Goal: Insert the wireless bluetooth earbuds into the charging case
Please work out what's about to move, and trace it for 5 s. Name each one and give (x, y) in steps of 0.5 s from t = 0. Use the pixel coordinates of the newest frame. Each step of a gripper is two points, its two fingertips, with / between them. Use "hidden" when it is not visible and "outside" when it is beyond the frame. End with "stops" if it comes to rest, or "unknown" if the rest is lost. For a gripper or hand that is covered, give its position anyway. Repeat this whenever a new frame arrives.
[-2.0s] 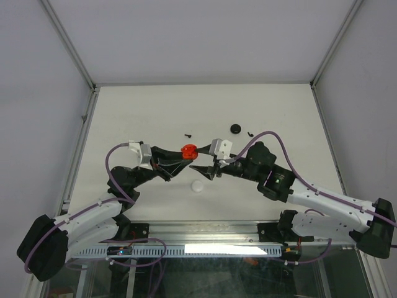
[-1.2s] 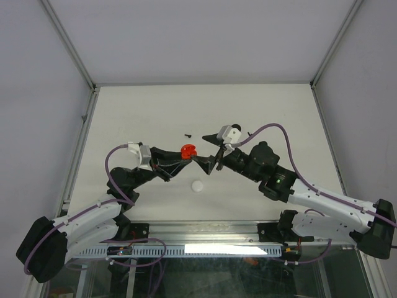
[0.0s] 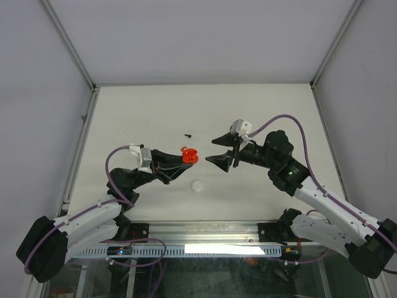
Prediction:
red charging case: (190, 156) (191, 156) (192, 156) (193, 156) (193, 156) (193, 157) (193, 157) (194, 156) (197, 156) (205, 156) (214, 154)
robot's left gripper: (191, 159)/(192, 163) (193, 160)/(194, 164) (194, 158)/(195, 162) (194, 159)/(195, 163) (195, 159)/(195, 163) (194, 158)/(194, 162) (191, 158)/(192, 164) (192, 158)/(193, 162) (193, 158)/(193, 162) (184, 149)/(190, 160) (178, 144)/(190, 146)
robot's right gripper: (206, 157)/(211, 142) (200, 165)/(201, 155) (198, 164)/(197, 158) (197, 163)/(196, 159) (196, 165)/(195, 158) (194, 162)/(194, 157) (196, 163)/(196, 159) (196, 163)/(196, 157) (195, 162)/(194, 158) (205, 158)/(206, 154) (213, 158)/(215, 155)

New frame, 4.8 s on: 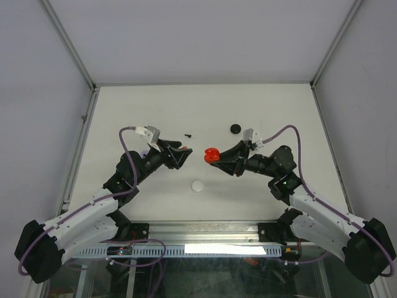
red charging case: (212, 155) (217, 151) (220, 149) (221, 149) stops
robot's left gripper: (181, 143)/(191, 149) (175, 150)/(188, 150) (176, 149)/(188, 149) (182, 143)/(193, 143) (187, 146)/(196, 147) (189, 150)/(197, 152) (183, 146)/(192, 147) (180, 148)/(188, 149) stops
robot's right gripper: (211, 160)/(212, 157) (216, 155)/(218, 151) (218, 155)/(220, 152) (218, 155)/(220, 151) (220, 152)/(222, 149) stops

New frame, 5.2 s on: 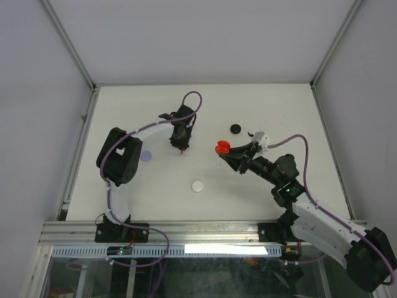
red charging case: (223, 148) (218, 149) (216, 146) (215, 145) (214, 145) (215, 146) (215, 146) (214, 148) (213, 149) (211, 150) (210, 153)
red earbud: (182, 151) hidden hidden (198, 144) hidden hidden hidden hidden hidden hidden hidden
robot's left gripper: (182, 149)/(185, 150) (180, 149)/(183, 149) (194, 141)/(197, 141) (199, 140)/(202, 141) (206, 138)/(209, 138) (210, 140)/(213, 140) (212, 143)/(215, 144) (208, 144)/(217, 146) (194, 132)/(210, 136) (203, 143)/(214, 148) (210, 149)/(216, 155)
robot's right gripper: (220, 153)/(223, 149) (216, 154)/(218, 151) (213, 150)/(215, 147) (212, 149)/(214, 146) (212, 150)/(214, 146) (212, 150)/(215, 146) (213, 150)/(215, 147) (214, 151)/(216, 148) (213, 152)/(214, 149) (208, 154)/(209, 150) (207, 158)/(208, 154)

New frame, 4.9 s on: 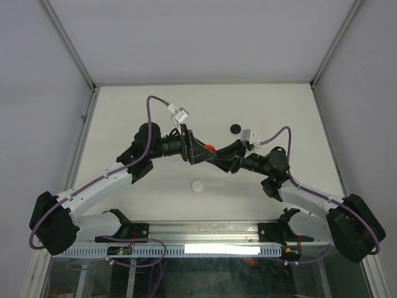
red charging case: (210, 151) (210, 159) (212, 165) (210, 183) (202, 186) stops
white charging case: (197, 186) (197, 186) (197, 186) (197, 186) (189, 188) stops
black charging case: (236, 129) (236, 129) (236, 129) (236, 129) (236, 129) (236, 129) (236, 129) (236, 129) (231, 130) (224, 133) (217, 136)
robot's left gripper: (210, 149)/(216, 154) (207, 146)/(213, 153) (168, 136)/(188, 139) (143, 134)/(166, 134) (137, 136)/(160, 134) (133, 137)/(156, 134) (130, 137)/(153, 133) (132, 137)/(154, 134) (138, 137)/(159, 134) (159, 145)/(175, 141) (181, 154)/(195, 150)
robot's right gripper: (207, 157)/(208, 153) (208, 162)/(208, 158) (212, 169)/(214, 167) (208, 185)/(210, 185) (201, 187)/(209, 185) (215, 162)/(228, 158) (229, 133)/(243, 132) (229, 126)/(241, 125) (231, 127)/(240, 127) (224, 136)/(233, 135) (212, 134)/(221, 135)

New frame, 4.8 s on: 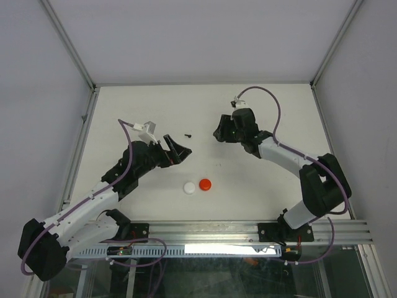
black charging case: (219, 135) (212, 138) (207, 141) (204, 142) (198, 147) (196, 147) (196, 147) (197, 149) (199, 151) (200, 156) (200, 161)
robot's left gripper: (175, 153)/(190, 150) (191, 151)/(204, 148) (197, 145)/(207, 145) (203, 143)/(207, 143) (196, 150)/(199, 150) (190, 146)/(193, 147) (195, 149)/(196, 150) (197, 150)/(198, 152) (191, 150)/(194, 154) (194, 152)/(198, 160) (198, 159)/(200, 166)
robot's right gripper: (215, 133)/(225, 134) (206, 133)/(214, 135) (201, 138)/(208, 140) (200, 138)/(207, 141) (200, 138)/(210, 140) (206, 142)/(211, 137) (202, 149)/(203, 144) (199, 150)/(199, 147) (202, 152)/(201, 150) (202, 156)/(202, 153) (201, 162)/(202, 159)

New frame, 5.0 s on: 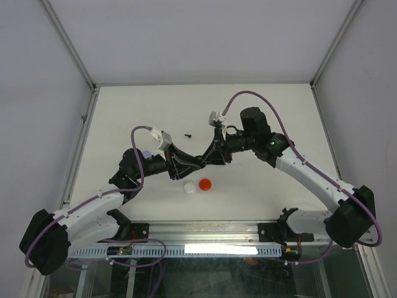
black charging case: (200, 161) (199, 162) (200, 162) (196, 163) (191, 161) (187, 159) stops
black earbud: hidden hidden hidden hidden hidden (251, 134) (250, 135) (240, 142) (232, 153) (237, 154) (237, 154)
robot's left gripper: (198, 159)/(200, 166) (198, 161)/(199, 165) (199, 164)/(200, 168) (195, 164)/(197, 168) (189, 164)/(191, 167) (186, 161)/(189, 164) (186, 161)/(188, 164) stops
robot's right gripper: (201, 162)/(202, 159) (201, 162)/(201, 158) (201, 157)/(203, 150) (202, 153)/(207, 142) (226, 136)/(237, 132) (247, 135)/(256, 136) (247, 132)/(252, 132) (239, 138)/(241, 138) (226, 153)/(229, 152) (230, 155)/(236, 152) (236, 149)/(241, 147)

